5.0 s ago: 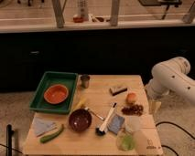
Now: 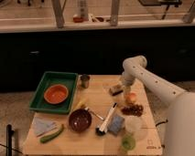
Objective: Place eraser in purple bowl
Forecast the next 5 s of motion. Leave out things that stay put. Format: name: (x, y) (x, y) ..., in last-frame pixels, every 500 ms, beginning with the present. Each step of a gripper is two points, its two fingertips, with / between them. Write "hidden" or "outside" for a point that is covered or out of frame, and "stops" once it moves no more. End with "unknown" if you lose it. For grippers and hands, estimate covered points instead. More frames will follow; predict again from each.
grey and black eraser: (118, 90) (118, 90) (118, 90) (118, 90) (118, 90) (117, 90) (116, 90) (116, 90) (115, 90) (114, 90) (113, 90)
robot's right gripper: (125, 98)/(120, 82) (125, 98)/(120, 83) (125, 99)/(120, 84) (125, 99)/(120, 84) (125, 99)/(120, 85) (123, 96)/(121, 90) (122, 93)/(121, 92) (120, 90)/(119, 90) (119, 89)/(118, 88) stops

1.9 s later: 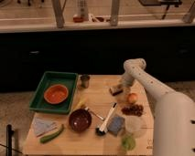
grey and black eraser: (118, 90) (118, 90) (117, 90) (116, 90) (115, 90) (114, 90) (113, 90) (110, 92) (107, 95) (104, 97) (100, 100)
robot's right gripper: (125, 99)/(120, 84) (124, 96)/(121, 89) (122, 93)/(122, 93) (120, 91)/(119, 90) (119, 89)/(118, 88) (118, 89)/(117, 88) (118, 90)/(117, 89) (117, 91)/(116, 90) (115, 92)/(115, 91) (113, 93)/(112, 93) (109, 96)/(108, 95)

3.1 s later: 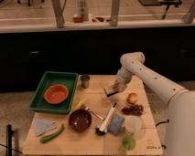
grey and black eraser: (113, 90) (109, 93) (106, 95) (103, 98) (100, 100) (96, 103) (93, 105) (90, 108) (87, 111) (83, 113) (80, 116)
robot's right gripper: (118, 90)/(117, 89) (117, 91)/(116, 90) (115, 92)/(114, 91) (112, 94)/(111, 93) (108, 96)/(107, 95) (104, 99)/(103, 98) (97, 102)/(96, 101) (91, 105)/(90, 104) (88, 108)/(86, 107) (87, 110)/(86, 109) (86, 112)/(85, 111)

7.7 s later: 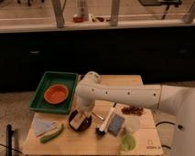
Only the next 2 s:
robot's right gripper: (84, 116)/(82, 115) (84, 116)/(82, 115) (89, 119)/(77, 111) (93, 120)/(75, 108) (94, 119)/(76, 108)

